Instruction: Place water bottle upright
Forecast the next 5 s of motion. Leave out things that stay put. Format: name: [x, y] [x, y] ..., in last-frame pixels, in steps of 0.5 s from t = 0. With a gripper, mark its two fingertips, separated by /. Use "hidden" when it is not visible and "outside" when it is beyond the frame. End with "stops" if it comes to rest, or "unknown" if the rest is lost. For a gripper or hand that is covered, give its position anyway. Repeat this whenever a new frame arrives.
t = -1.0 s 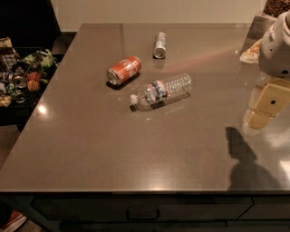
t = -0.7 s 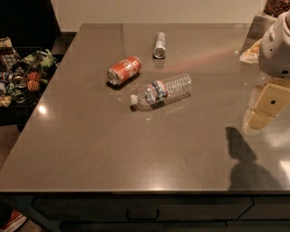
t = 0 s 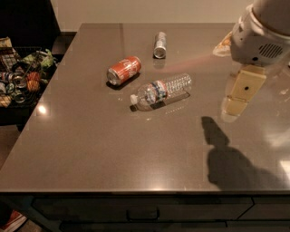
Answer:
clear plastic water bottle: [162, 92] [162, 92] [162, 92] [162, 92] [162, 92] [162, 92] [166, 91] [170, 88] [174, 81] [174, 77] [173, 76]
robot gripper: [228, 118]/[215, 52] [204, 114]/[188, 52] [183, 116]/[163, 59] [172, 119]/[152, 68] [167, 119]/[145, 73] [163, 118]/[145, 78] [160, 111]/[150, 82] [160, 101]/[155, 81] [162, 87]/[160, 70] [160, 78]/[162, 60] [161, 73]/[165, 56]

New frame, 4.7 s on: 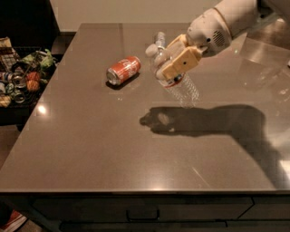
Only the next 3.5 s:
clear plastic water bottle: [174, 76] [173, 76] [170, 78] [167, 81] [164, 84] [162, 87] [159, 89] [157, 92]
robot gripper: [160, 75]/[164, 57] [162, 71]/[165, 55] [162, 72]/[165, 57] [160, 74]/[164, 60] [159, 77]/[163, 63] [156, 80]/[161, 67] [152, 84]/[158, 69] [150, 86]/[156, 72]

